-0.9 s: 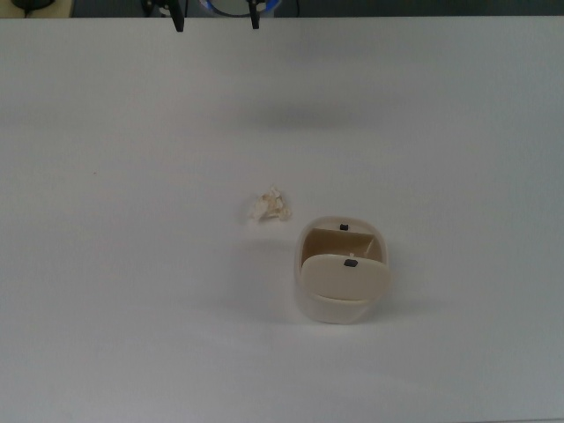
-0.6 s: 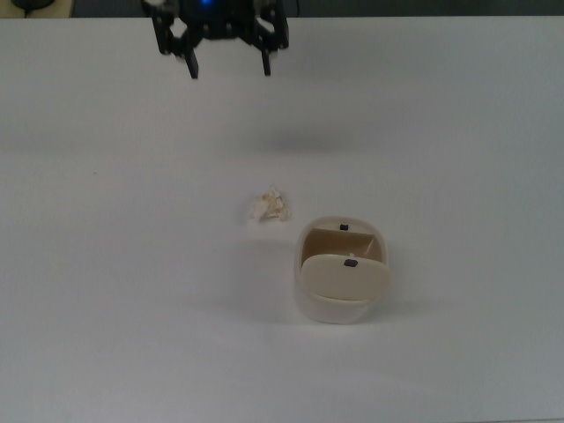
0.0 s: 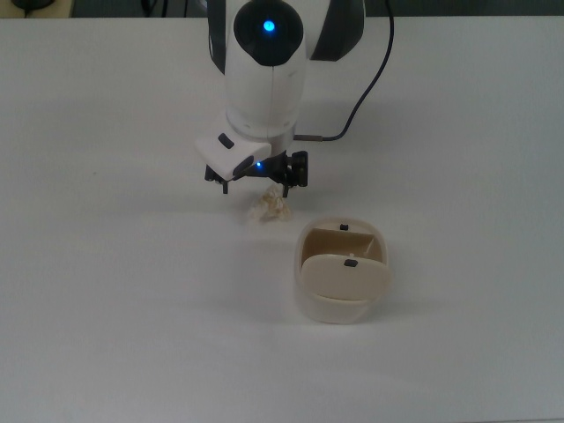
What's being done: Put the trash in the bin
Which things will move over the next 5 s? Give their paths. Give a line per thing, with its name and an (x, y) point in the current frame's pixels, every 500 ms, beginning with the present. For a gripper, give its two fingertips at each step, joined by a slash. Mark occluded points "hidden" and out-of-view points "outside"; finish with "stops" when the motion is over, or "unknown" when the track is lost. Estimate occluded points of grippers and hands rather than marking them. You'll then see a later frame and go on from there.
crumpled paper ball: (271, 205) (271, 205) (267, 204) (266, 204) (270, 182) (292, 171) (325, 210) (336, 239) hidden hidden hidden
gripper: (230, 190)/(284, 193) (234, 202)/(285, 205) (244, 202)/(288, 204) (255, 205)/(275, 206) (255, 182)/(274, 184) (270, 160)/(292, 163) (323, 219)/(343, 224) (318, 232)/(360, 244) (303, 209)/(363, 225) (213, 110)/(276, 117) (110, 55)/(177, 60)

